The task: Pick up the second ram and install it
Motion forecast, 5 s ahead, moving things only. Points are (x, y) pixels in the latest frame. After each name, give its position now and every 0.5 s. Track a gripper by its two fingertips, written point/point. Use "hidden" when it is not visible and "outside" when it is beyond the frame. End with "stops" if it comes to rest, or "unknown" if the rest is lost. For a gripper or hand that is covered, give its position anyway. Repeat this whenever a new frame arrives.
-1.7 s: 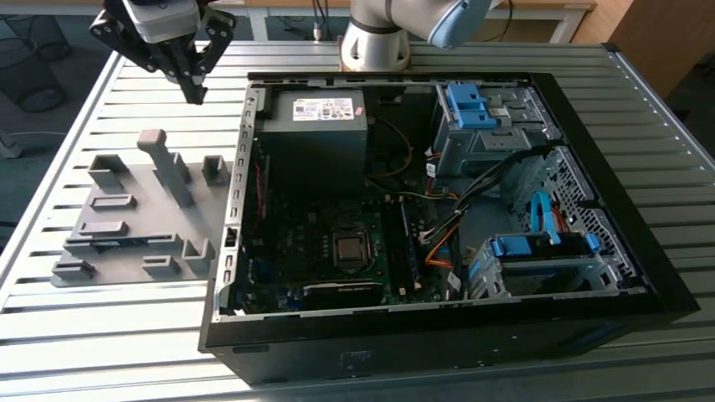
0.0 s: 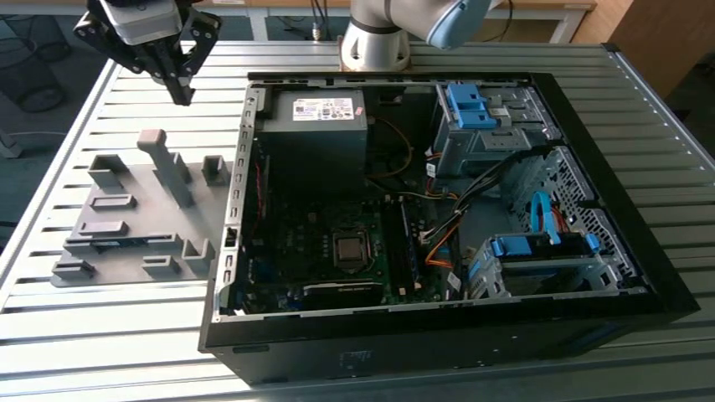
gripper: (188, 103)/(188, 103) (184, 104)/(183, 104) (179, 104)/(178, 104) (174, 104)/(174, 104) (170, 104)/(169, 104) (165, 105)/(165, 105) (164, 105)/(163, 105) (164, 105)/(163, 105) (163, 105)/(162, 105) (156, 106)/(155, 106) (147, 107)/(146, 107)

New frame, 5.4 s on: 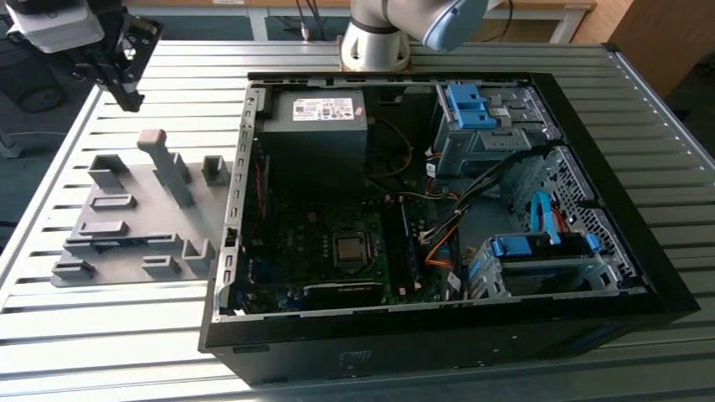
gripper: (137, 109)/(137, 109) (128, 111)/(127, 111) (118, 111)/(117, 111) (108, 113)/(108, 113) (99, 117)/(98, 117) (91, 121)/(90, 121) (80, 125)/(79, 125) (69, 129)/(68, 129) (65, 131)/(65, 131) stops

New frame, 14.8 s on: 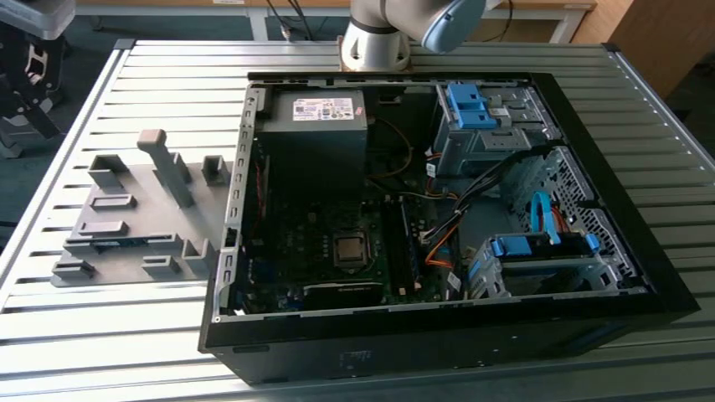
gripper: (53, 135)/(53, 135) (53, 135)/(52, 135) (52, 135)/(51, 135) (51, 135)/(51, 136) (51, 136)/(51, 136) (51, 136)/(50, 137) (50, 137)/(50, 138) (49, 140)/(48, 140) (51, 140)/(48, 145) (56, 138)/(47, 152) (57, 142)/(50, 156)

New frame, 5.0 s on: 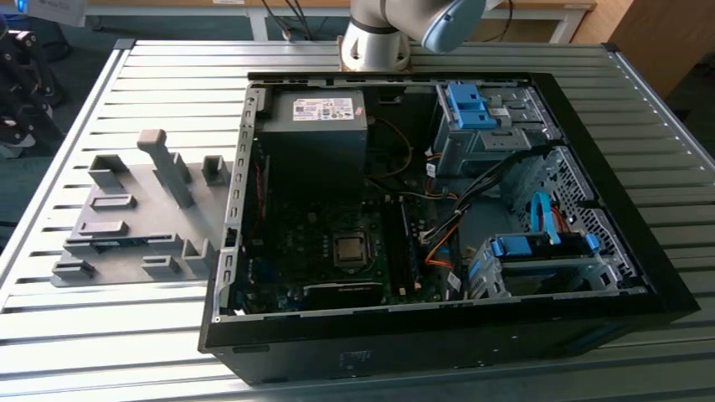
gripper: (57, 142)/(50, 156) (59, 146)/(52, 160) (60, 151)/(54, 165) (62, 155)/(58, 167) (64, 164)/(62, 167) (66, 168)/(64, 171) (68, 168)/(67, 172) (71, 174)/(70, 178) (76, 178)/(74, 184) (80, 181)/(78, 190) (82, 185)/(79, 194)

